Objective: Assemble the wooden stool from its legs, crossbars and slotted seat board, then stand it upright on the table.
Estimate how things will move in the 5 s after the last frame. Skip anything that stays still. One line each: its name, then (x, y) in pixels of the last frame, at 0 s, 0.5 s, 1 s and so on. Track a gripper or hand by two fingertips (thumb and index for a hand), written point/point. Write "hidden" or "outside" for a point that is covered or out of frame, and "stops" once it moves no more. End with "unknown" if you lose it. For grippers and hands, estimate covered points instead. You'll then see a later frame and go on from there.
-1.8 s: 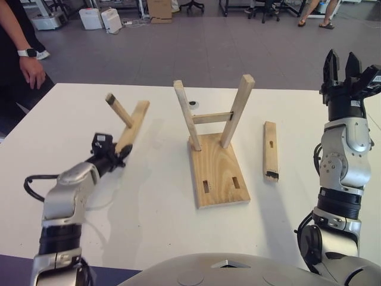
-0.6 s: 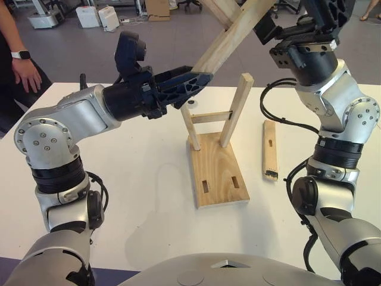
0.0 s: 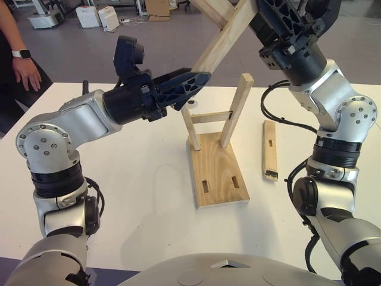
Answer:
slotted wooden seat board with two legs: (218, 153) (218, 153) (218, 153) (218, 153) (218, 155) (214, 156) (205, 155) (206, 160) stops
wooden leg with attached crossbar: (227, 21) (246, 74) (242, 136) (238, 147) (248, 155) (250, 161) (235, 160) (239, 175) stops
wooden leg with a slot: (270, 151) (270, 151) (270, 151) (270, 151) (270, 151) (270, 151) (268, 151) (269, 151) (269, 151) (291, 140) (290, 75)
left gripper: (191, 69)/(211, 75) (140, 115)/(148, 115) (128, 142)/(138, 142) (131, 144)/(141, 145) (135, 145)/(144, 146) (138, 149)/(147, 148) (141, 153)/(149, 151) (143, 156)/(152, 153) (140, 163)/(151, 160) (134, 156)/(148, 151) (127, 112)/(140, 109)
right gripper: (239, 2)/(254, 0) (251, 59)/(256, 67) (241, 121)/(244, 134) (236, 132)/(239, 146) (244, 144)/(250, 159) (246, 153)/(252, 169) (233, 153)/(235, 169) (243, 192)/(243, 212) (262, 142)/(280, 147) (281, 147)/(299, 148) (282, 87)/(294, 93)
hand, wearing a watch on the left: (18, 82)/(27, 91) (30, 84)/(38, 92) (50, 81)/(57, 87) (40, 83)/(48, 90) (33, 84)/(41, 93) (28, 85)/(36, 96) (22, 87)/(32, 98) (22, 86)/(32, 97) (23, 84)/(32, 95) stops
hand, of a passer-by on the right: outside outside outside (320, 52)/(323, 57) (197, 39)/(202, 45) (105, 30)/(111, 36) outside outside outside outside outside

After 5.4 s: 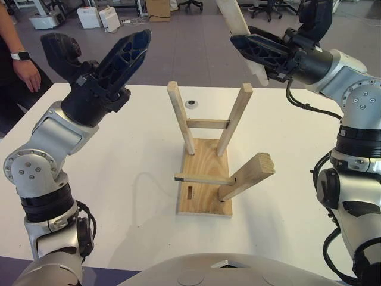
slotted wooden seat board with two legs: (206, 160) (206, 160) (206, 160) (206, 160) (206, 160) (206, 160) (207, 161) (215, 161) (221, 161) stops
wooden leg with attached crossbar: (239, 175) (239, 175) (239, 175) (239, 175) (239, 175) (239, 175) (240, 175) (249, 175) (256, 175) (259, 175) (262, 176)
wooden leg with a slot: (240, 33) (212, 40) (184, 46) (152, 70) (118, 148) (145, 167) (152, 173) (168, 169) (182, 166) (186, 168) (191, 170)
left gripper: (138, 34)/(149, 30) (135, 24)/(149, 20) (132, 14)/(148, 10) (128, 29)/(143, 28) (122, 127)/(126, 142) (155, 149)/(156, 169) (162, 157)/(161, 179) (178, 152)/(176, 172) (192, 150)/(191, 168) (197, 154)/(197, 173) (202, 158)/(203, 177)
right gripper: (244, 27)/(231, 39) (237, 32)/(225, 41) (230, 37)/(220, 43) (235, 64)/(227, 66) (276, 158)/(270, 161) (267, 166)/(261, 174) (263, 169)/(257, 178) (262, 174)/(257, 180) (260, 176)/(254, 180) (256, 174)/(248, 178) (251, 172)/(241, 176)
hand, wearing a watch on the left: (23, 81)/(32, 92) (23, 81)/(32, 92) (23, 81)/(31, 91) (23, 82)/(31, 92) (23, 83)/(32, 94) (24, 84)/(33, 94) (27, 83)/(36, 94) (40, 81)/(48, 91) (48, 80)/(56, 90) stops

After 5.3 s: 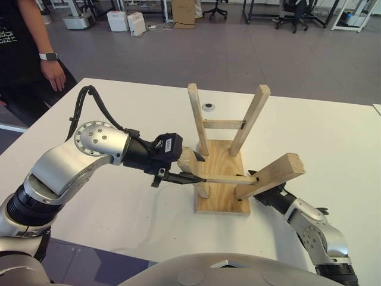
slotted wooden seat board with two legs: (223, 160) (221, 159) (221, 159) (222, 160) (225, 159) (227, 160) (227, 159) (227, 153) (225, 146) (217, 137) (212, 132)
wooden leg with attached crossbar: (264, 176) (260, 175) (260, 175) (262, 175) (266, 175) (270, 178) (271, 174) (277, 157) (276, 142) (263, 132) (255, 125)
wooden leg with a slot: (193, 171) (190, 168) (189, 167) (191, 166) (195, 169) (198, 173) (202, 171) (220, 165) (226, 156) (214, 144) (208, 136)
left gripper: (205, 160)/(206, 180) (159, 86)/(163, 107) (156, 67)/(167, 84) (180, 86)/(203, 95) (184, 94)/(208, 102) (154, 85)/(169, 86) (119, 76)/(127, 75) (125, 103)/(140, 106) (130, 122)/(149, 128) (132, 128)/(151, 137) (133, 132)/(151, 142)
right gripper: (249, 170)/(237, 175) (266, 131)/(256, 134) (264, 113)/(257, 120) (248, 108)/(247, 124) (266, 82)/(276, 88) (287, 93)/(305, 93) (280, 161)/(291, 170) (281, 179)/(284, 193) (271, 184)/(268, 200) (246, 169)/(240, 184) (226, 156)/(217, 169)

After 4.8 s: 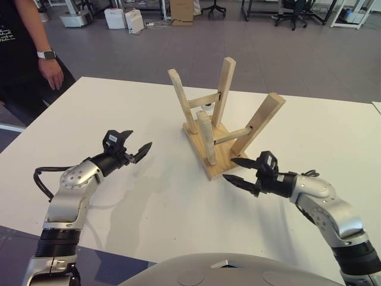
slotted wooden seat board with two legs: (212, 132) (212, 131) (214, 137) (218, 147) (217, 148) (217, 147) (215, 147) (211, 148) (210, 152) (210, 154) (211, 148)
wooden leg with attached crossbar: (255, 125) (255, 124) (254, 121) (253, 121) (252, 122) (251, 121) (246, 120) (239, 122) (234, 124) (232, 125) (236, 122)
wooden leg with a slot: (207, 136) (209, 136) (230, 143) (260, 157) (257, 160) (258, 158) (253, 134) (243, 111) (238, 113) (237, 114) (240, 110)
left gripper: (133, 131)/(152, 142) (133, 133)/(151, 143) (127, 138)/(146, 148) (126, 146)/(144, 156) (148, 157)/(158, 166) (166, 170)/(169, 174) (167, 167)/(168, 169) (161, 152)/(162, 154) (146, 156)/(150, 163) (156, 162)/(161, 175) (166, 156)/(169, 166)
right gripper: (230, 160)/(223, 175) (220, 151)/(209, 161) (227, 151)/(216, 161) (255, 161)/(250, 175) (258, 177)/(257, 184) (256, 184)/(255, 187) (260, 173)/(260, 175) (263, 158)/(262, 161) (267, 157)/(265, 165) (255, 159)/(251, 172) (248, 157)/(243, 169)
hand, wearing a watch on the left: (45, 79)/(54, 89) (44, 79)/(52, 89) (44, 79)/(52, 89) (45, 78)/(53, 88) (44, 79)/(52, 89) (43, 79)/(52, 90) (43, 80)/(51, 91) (43, 80)/(51, 91) (30, 90)/(39, 98) (43, 90)/(52, 97) (41, 86)/(48, 95)

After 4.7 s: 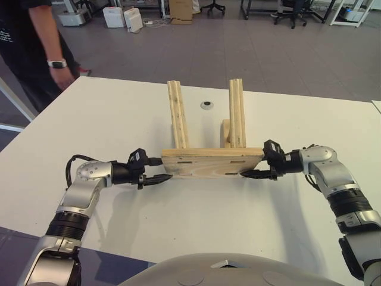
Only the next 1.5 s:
slotted wooden seat board with two legs: (210, 154) (212, 144) (207, 73) (228, 56)
wooden leg with attached crossbar: (232, 125) (239, 120) (239, 73) (260, 70)
wooden leg with a slot: (237, 114) (242, 108) (237, 75) (264, 69)
left gripper: (168, 161)/(173, 176) (164, 152)/(167, 160) (152, 71)/(156, 65) (145, 79)/(161, 74)
right gripper: (246, 159)/(240, 173) (250, 156)/(246, 166) (246, 77)/(239, 73) (246, 57)/(242, 50)
hand, wearing a watch on the left: (57, 85)/(65, 92) (31, 87)/(37, 97) (51, 66)/(58, 74) (55, 72)/(63, 80)

